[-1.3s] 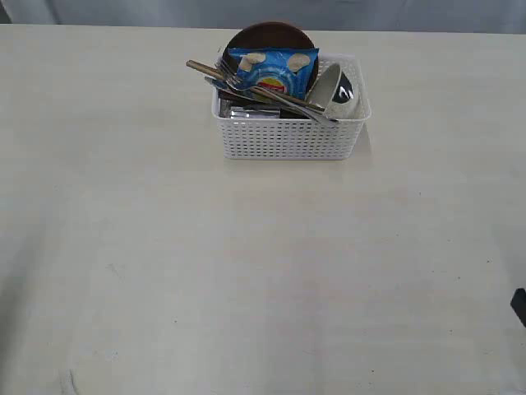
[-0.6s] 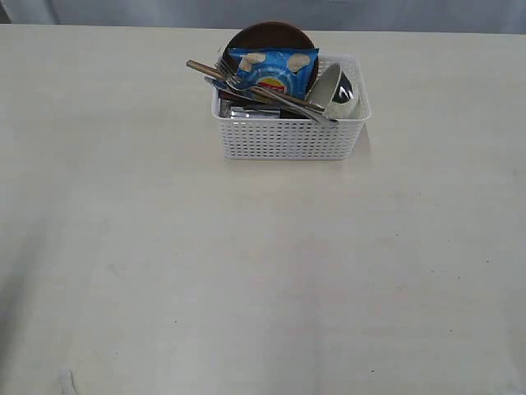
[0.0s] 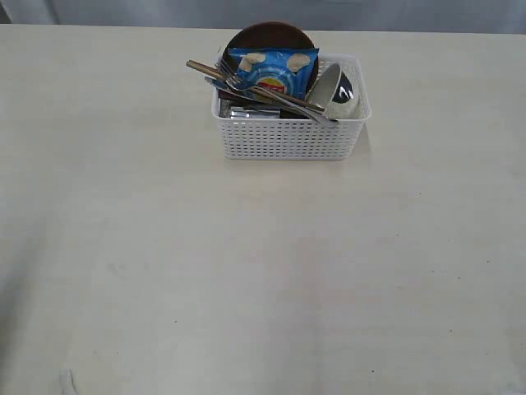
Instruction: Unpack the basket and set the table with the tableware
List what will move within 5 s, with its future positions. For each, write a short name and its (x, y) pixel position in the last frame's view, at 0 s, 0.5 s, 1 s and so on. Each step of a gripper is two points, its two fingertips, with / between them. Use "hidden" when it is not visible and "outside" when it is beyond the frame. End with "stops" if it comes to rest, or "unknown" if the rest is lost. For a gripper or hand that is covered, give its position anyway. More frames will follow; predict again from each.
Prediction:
metal fork: (275, 94) (275, 94) (275, 94) (275, 94) (276, 90) (278, 75) (274, 41) (262, 49) (194, 151) (151, 209) (121, 236)
robot's right gripper: outside outside (257, 95)/(288, 83) (256, 96)/(284, 82) (272, 106)/(282, 100) (275, 85)/(278, 84) (263, 40)/(267, 38) (253, 59)/(256, 58) (188, 160)/(191, 158) (151, 251)/(155, 249) (104, 246)/(108, 246)

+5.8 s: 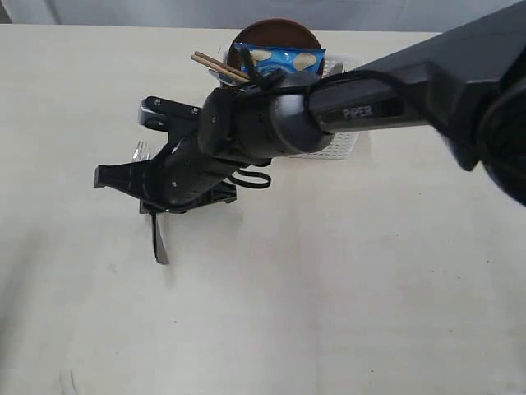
metal fork: (150, 200) (156, 204) (157, 209) (157, 215) (158, 218) (150, 233) (138, 254) (140, 254) stops
robot's right gripper: (139, 210)/(143, 210) (148, 206)/(153, 207) (134, 207)/(170, 211) (133, 223)/(171, 213) (140, 231)/(168, 224) (156, 241)/(161, 241) (129, 266)/(133, 267) (121, 262)/(151, 262) (155, 178)/(191, 176) (225, 85)/(255, 74) (232, 99)/(255, 81)

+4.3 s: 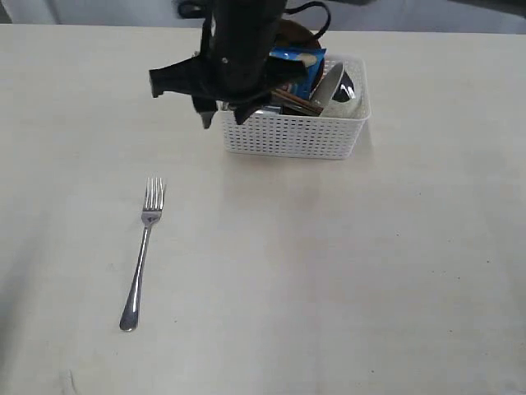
robot's right gripper: (204, 122)/(238, 118) (227, 98)/(252, 82) (240, 97)/(261, 78) (254, 92)/(254, 92) (247, 81)/(248, 81) (229, 94)/(251, 75) (235, 96)/(256, 77) (256, 93)/(257, 93) (249, 86)/(257, 78) (238, 98)/(264, 69) (250, 94)/(254, 90)

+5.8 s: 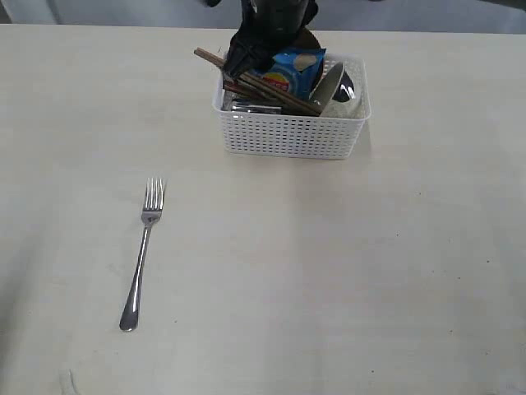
blue chip bag: (279, 74) (279, 74) (279, 71) (281, 43) (342, 67) (403, 92) (449, 126) (436, 197) stops
robot's right gripper: (255, 63)/(284, 30) (271, 79)/(293, 48) (284, 79)/(287, 73) (298, 29)/(298, 29) outside outside (478, 144)/(479, 144) (433, 153)/(482, 152) (278, 49)/(320, 39) (230, 100)/(259, 75) (230, 96)/(257, 69)

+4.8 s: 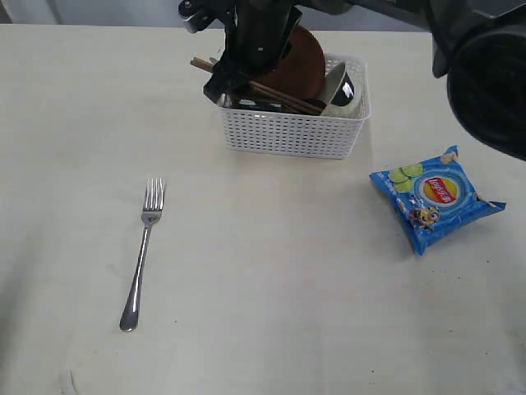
pair of wooden chopsticks: (256, 87) (257, 86) (263, 81) (282, 45) (360, 28) (379, 113) (376, 208) (352, 222) (340, 219) stops
white plastic basket: (292, 107) (292, 107) (291, 118) stops
robot's right gripper: (233, 99)/(261, 73) (237, 96)/(251, 81) (250, 80)/(254, 76) (243, 7)/(248, 3) outside (395, 121)/(402, 122) (368, 176)/(375, 177) (352, 144)/(382, 148) (237, 63)/(268, 53) (234, 94)/(263, 78) (244, 98)/(271, 80)

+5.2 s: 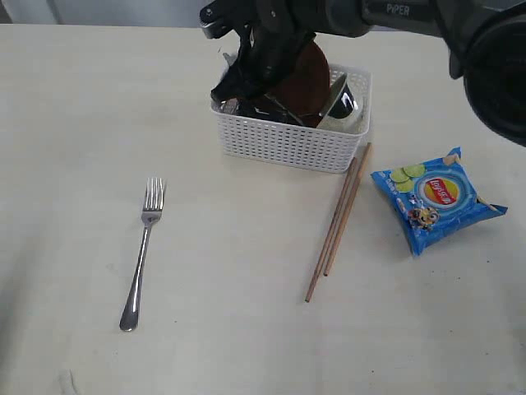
metal table knife: (268, 96) (271, 91) (198, 133) (126, 176) (101, 218) (98, 235) (105, 234) (112, 240) (114, 243) (116, 247) (118, 249)
robot's right gripper: (244, 98)/(266, 83) (257, 83)/(258, 83) outside (112, 139)/(113, 139) (90, 216)/(91, 216) (98, 198)/(99, 199) (106, 206)/(107, 206) (112, 209)/(114, 209) (112, 206)/(121, 208) (80, 181)/(112, 188) (158, 85)/(189, 80)

